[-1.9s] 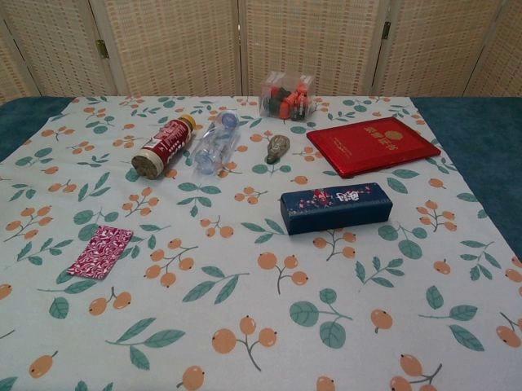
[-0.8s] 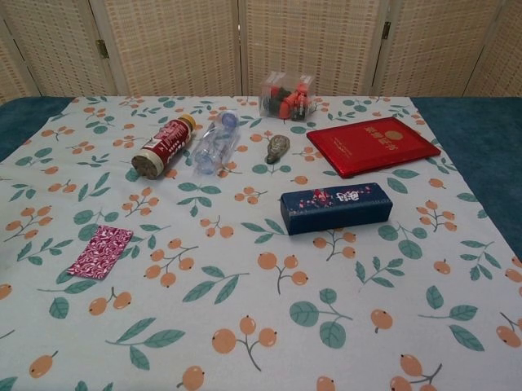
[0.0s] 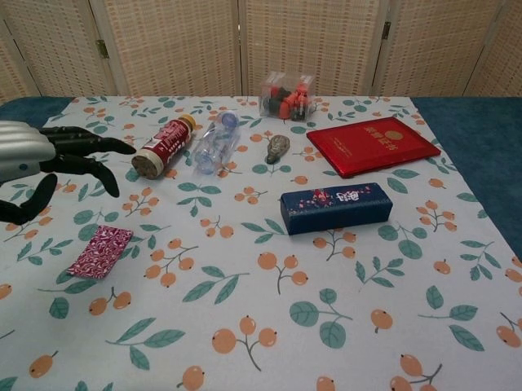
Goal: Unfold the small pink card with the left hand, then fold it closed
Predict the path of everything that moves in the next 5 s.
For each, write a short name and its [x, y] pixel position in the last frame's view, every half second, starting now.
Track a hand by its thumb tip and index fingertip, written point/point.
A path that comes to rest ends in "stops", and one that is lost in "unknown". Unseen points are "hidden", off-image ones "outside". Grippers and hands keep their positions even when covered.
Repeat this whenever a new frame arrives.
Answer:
pink patterned card: [100, 253] [100, 253] [100, 253] [100, 253] [96, 251] [73, 248] [37, 247] [26, 248] [29, 247] [31, 247] [23, 248]
pink patterned card: [100, 253] [100, 253] [100, 253] [100, 253] [98, 252] [79, 249] [68, 248] [68, 248] [65, 248] [53, 247] [53, 247]
left robot hand: [52, 176]/[117, 195] [87, 212]/[138, 229] [84, 231]/[130, 244] [81, 235]/[124, 248] [77, 239]/[119, 250] [53, 236]/[95, 247] [15, 230]/[56, 242] [14, 229]/[61, 241] [36, 237]/[77, 249] [22, 232]/[69, 244] [0, 232]/[36, 242]

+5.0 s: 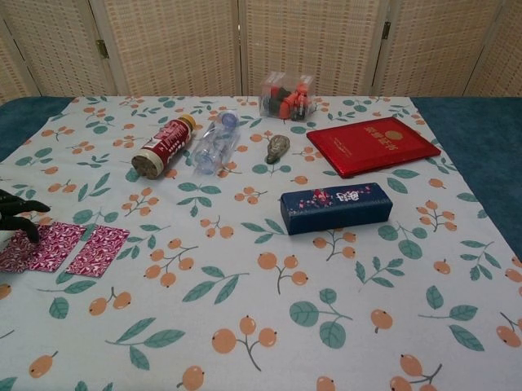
pink patterned card: [23, 248] [23, 248] [23, 248] [18, 247] [4, 248] stops
pink patterned card: [97, 251] [97, 251] [97, 251] [97, 251] [97, 251] [97, 251] [97, 251] [97, 251] [97, 251] [98, 250] [77, 234]
left robot hand: [0, 232]/[36, 242] [0, 233]/[3, 244] [0, 235]/[14, 246] [0, 236]/[21, 248] [2, 236]/[15, 237] [19, 248]/[71, 205] [52, 275]/[109, 215] [71, 278]/[124, 224] [77, 277]/[126, 227] [80, 274]/[125, 227] [56, 253]/[101, 208]

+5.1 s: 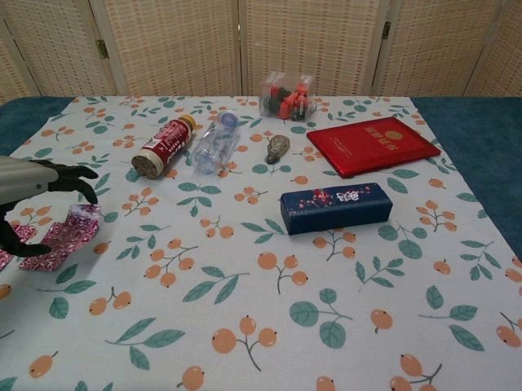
pink patterned card: [53, 247] [53, 247] [53, 247] [53, 247] [53, 247] [53, 247] [53, 247] [53, 247] [54, 247] [51, 247] [15, 242]
pink patterned card: [72, 231] [13, 235] [0, 242] [0, 244] stops
left robot hand: [51, 248]/[95, 204] [8, 254]/[36, 209] [0, 262]/[20, 217] [0, 264]/[20, 219] [0, 265]/[24, 220] [0, 268]/[34, 216] [5, 270]/[56, 212] [26, 274]/[76, 220] [31, 272]/[78, 223] [31, 268]/[71, 224] [9, 262]/[31, 218]

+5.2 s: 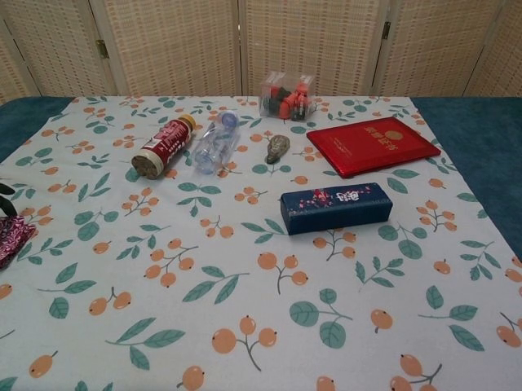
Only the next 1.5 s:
left robot hand: [0, 260]/[15, 216] [0, 265]/[18, 220] [0, 265]/[22, 219] [0, 266]/[27, 220]

